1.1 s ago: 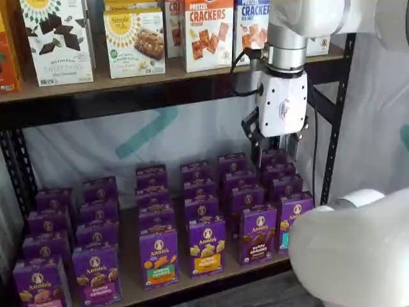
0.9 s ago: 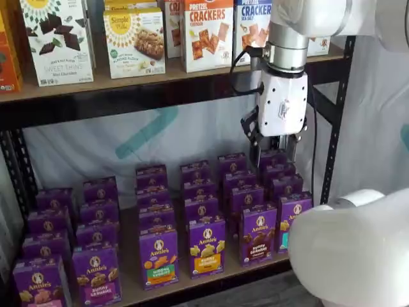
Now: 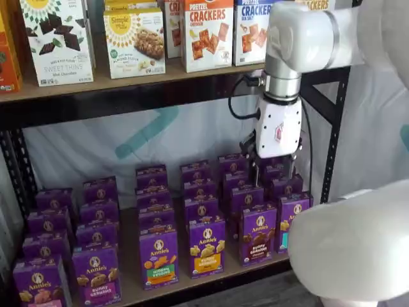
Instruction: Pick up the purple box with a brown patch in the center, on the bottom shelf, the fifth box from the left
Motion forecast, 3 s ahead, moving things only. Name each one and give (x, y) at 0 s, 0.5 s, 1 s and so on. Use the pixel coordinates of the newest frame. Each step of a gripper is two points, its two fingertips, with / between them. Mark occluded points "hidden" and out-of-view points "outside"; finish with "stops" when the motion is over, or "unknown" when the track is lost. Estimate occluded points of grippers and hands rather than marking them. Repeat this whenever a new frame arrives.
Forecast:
robot gripper: (256, 185)/(290, 180) (253, 202)/(285, 196) (250, 216)/(282, 210) (249, 227)/(279, 220) (247, 234)/(276, 227) (243, 237)/(271, 231) (241, 237)/(267, 232)

